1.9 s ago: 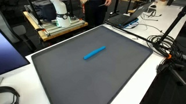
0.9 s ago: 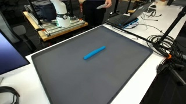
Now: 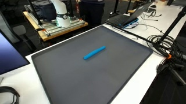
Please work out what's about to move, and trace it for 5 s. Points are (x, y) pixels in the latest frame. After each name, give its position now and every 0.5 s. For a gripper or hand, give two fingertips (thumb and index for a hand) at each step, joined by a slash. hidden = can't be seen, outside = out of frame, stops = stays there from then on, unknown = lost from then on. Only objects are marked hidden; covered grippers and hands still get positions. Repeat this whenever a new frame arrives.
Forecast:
white dough scraper: hidden hidden hidden hidden hidden hidden hidden (95, 1) (104, 5) (102, 10) (103, 14)
human hand on the right: outside outside outside outside outside (105, 14)/(106, 15) (110, 11)/(110, 13) (110, 8)/(111, 10) outside (109, 7)/(109, 9) (110, 6)/(110, 7)
gripper: outside outside outside outside outside outside outside (92, 2)/(92, 2) (104, 7)/(104, 7) (100, 12)/(100, 12) (103, 12)/(103, 13)

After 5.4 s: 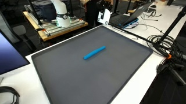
white dough scraper: (104, 17) (104, 21) (104, 27) (103, 35) (103, 39) (103, 42) (103, 45) (103, 46) stops
gripper: (102, 19)/(103, 19) (103, 24)/(103, 24) (102, 28)/(103, 28) (102, 36)/(102, 36) (101, 40)/(101, 40) (101, 43)/(101, 43) (101, 45)/(101, 45) (101, 46)/(101, 46) (101, 47)/(101, 47) stops

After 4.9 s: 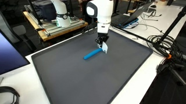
white dough scraper: (103, 47) (103, 47) (103, 47) (104, 44) (105, 42) (102, 44) (100, 47) (99, 48) (99, 49) (99, 50) (101, 50)
gripper: (101, 47)/(101, 47) (101, 48)/(101, 47) (102, 47)/(102, 47) (104, 45)/(104, 45) (104, 43)/(104, 43) (100, 45)/(100, 45) (98, 47)/(98, 47) (98, 49)/(98, 49) (98, 50)/(98, 49) (98, 50)/(98, 50) (99, 51)/(100, 50)

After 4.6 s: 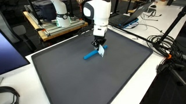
white dough scraper: (99, 50) (102, 50) (104, 50) (102, 51) (98, 51) (95, 51) (95, 52) (95, 52) (95, 53) (95, 54) (99, 53)
gripper: (98, 50)/(98, 50) (100, 51)/(100, 50) (103, 51)/(104, 51) (100, 51)/(100, 51) (95, 51)/(96, 51) (93, 51)/(93, 51) (93, 52)/(93, 52) (93, 52)/(93, 52) (93, 53)/(93, 53) (93, 54)/(94, 54) (98, 53)/(99, 53)

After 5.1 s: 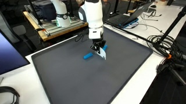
white dough scraper: (101, 53) (100, 53) (97, 51) (95, 52) (93, 53) (91, 53) (91, 54) (91, 54) (94, 55) (97, 54) (99, 51)
gripper: (99, 53)/(100, 53) (98, 54)/(99, 53) (95, 52)/(95, 51) (90, 52)/(91, 52) (88, 53)/(89, 53) (88, 53)/(89, 53) (89, 54)/(89, 53) (89, 55)/(89, 55) (91, 55)/(92, 55) (95, 55)/(96, 55) (97, 54)/(97, 54)

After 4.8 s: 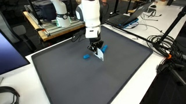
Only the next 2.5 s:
white dough scraper: (99, 54) (99, 46) (100, 38) (105, 24) (109, 13) (110, 5)
human hand on the left: (80, 2)/(78, 4) (80, 2)/(79, 4) (81, 2)/(79, 4) (83, 1)/(81, 2) (86, 1)/(85, 2) (87, 0)/(85, 1)
gripper: (97, 54)/(97, 54) (97, 52)/(97, 52) (98, 40)/(99, 40) (104, 26)/(104, 26) (109, 15)/(109, 15) (107, 5)/(107, 5)

